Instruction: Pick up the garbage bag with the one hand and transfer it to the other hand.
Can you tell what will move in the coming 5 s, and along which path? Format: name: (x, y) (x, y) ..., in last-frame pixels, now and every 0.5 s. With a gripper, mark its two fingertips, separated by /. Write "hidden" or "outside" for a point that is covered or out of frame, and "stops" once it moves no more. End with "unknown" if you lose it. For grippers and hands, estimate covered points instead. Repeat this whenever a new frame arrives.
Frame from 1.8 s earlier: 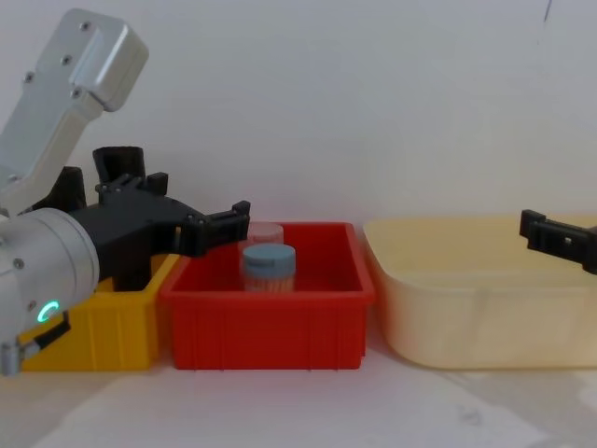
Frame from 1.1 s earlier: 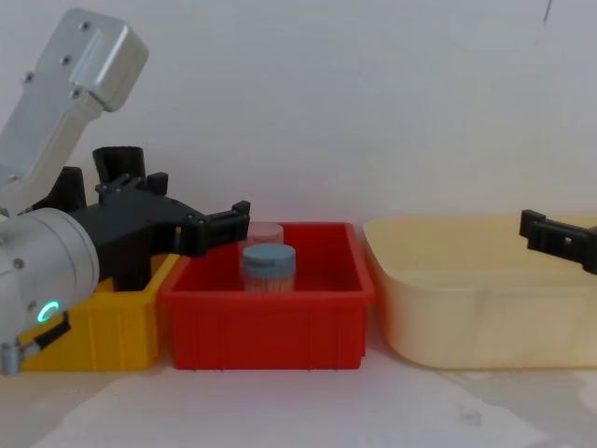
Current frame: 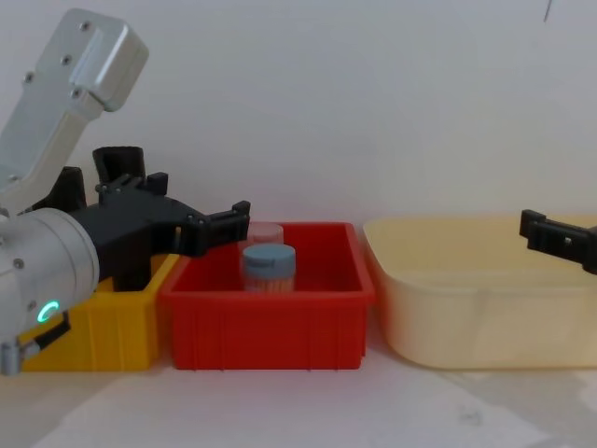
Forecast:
left gripper: (243, 219)/(160, 188) (219, 178)/(132, 148) (167, 141)/(87, 115) (32, 130)/(0, 119) (10, 155)/(0, 150) (36, 180)/(0, 177) (57, 186)/(7, 183) (71, 184)/(20, 182) (85, 183)/(32, 181) (66, 183)/(41, 181) (60, 183)/(44, 181)
right gripper: (524, 225)/(595, 232) (479, 214)/(555, 218) (428, 198)/(503, 200) (357, 171)/(418, 169) (316, 176)/(370, 172) (295, 183)/(346, 179) (290, 182)/(339, 178) (290, 178)/(337, 173) (289, 174)/(336, 169) (274, 177)/(319, 171) (238, 201)/(280, 192)

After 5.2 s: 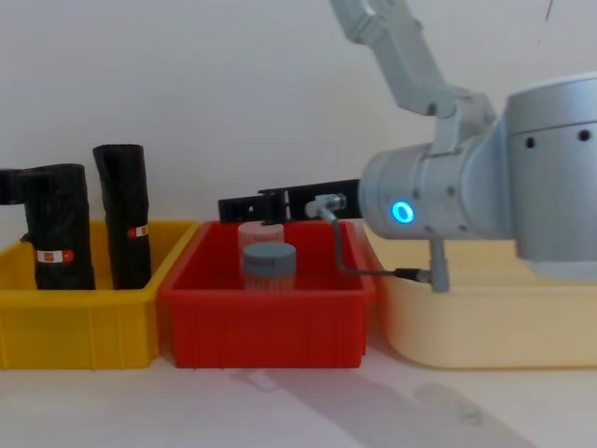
black garbage bag roll: (60, 250) (60, 250) (60, 250) (60, 250) (60, 250) (60, 250) (60, 250) (66, 216) (83, 130) (124, 35) (187, 13)
toothpick jar with blue lid: (270, 289) (270, 289) (270, 289) (270, 289) (270, 289) (270, 289) (274, 287) (275, 258) (280, 186) (345, 95) (464, 131)
left gripper: (59, 183)/(44, 181) (59, 183)/(44, 181) (59, 183)/(44, 181) (59, 183)/(44, 181) (59, 183)/(44, 181) (59, 183)/(44, 181) (59, 183)/(44, 181) (63, 147)/(47, 146) (72, 62)/(55, 63) outside outside
right gripper: (222, 212)/(262, 202) (204, 227)/(241, 217) (218, 232)/(253, 223) (234, 248)/(268, 238) (240, 264)/(273, 252) (243, 267)/(275, 255) (247, 266)/(272, 258) (249, 236)/(273, 229) (256, 161)/(279, 156) (322, 69)/(345, 66) (442, 105)/(465, 102)

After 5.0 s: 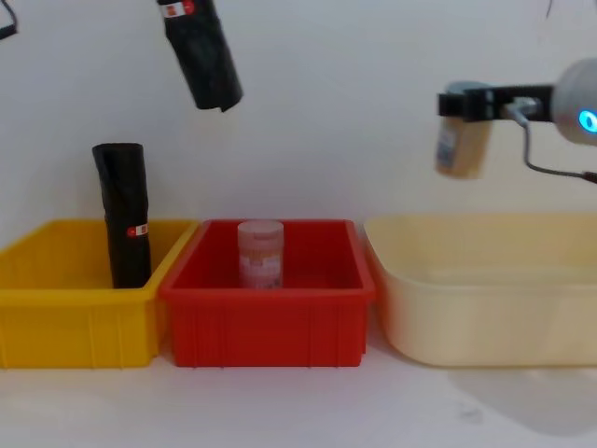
black garbage bag roll: (187, 13) (256, 19) (273, 17) (277, 16) stops
toothpick jar with blue lid: (464, 131) (538, 153) (527, 267) (510, 280) (499, 288) stops
right gripper: (442, 105)/(465, 102) (518, 125)/(544, 122) (532, 119)/(571, 116) (487, 93)/(528, 90) (412, 64)/(468, 57) (319, 41)/(396, 26) (266, 33)/(336, 18) (237, 37)/(305, 22) (227, 55)/(299, 36) (235, 61)/(297, 44) (246, 63)/(295, 50)

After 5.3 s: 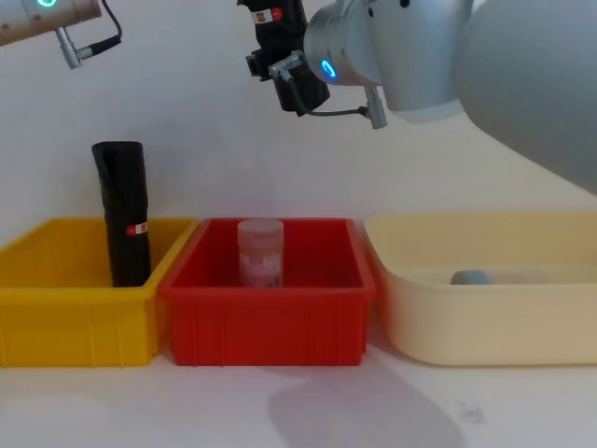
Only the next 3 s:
black garbage bag roll: (279, 20) (279, 20) (306, 14) (394, 21) (496, 84) (564, 207) (590, 275)
right gripper: (253, 64)/(294, 53) (253, 65)/(294, 54) (278, 58)/(321, 47) (366, 64)/(409, 54) (455, 88)/(508, 75) (493, 116)/(569, 94) (500, 125)/(586, 99)

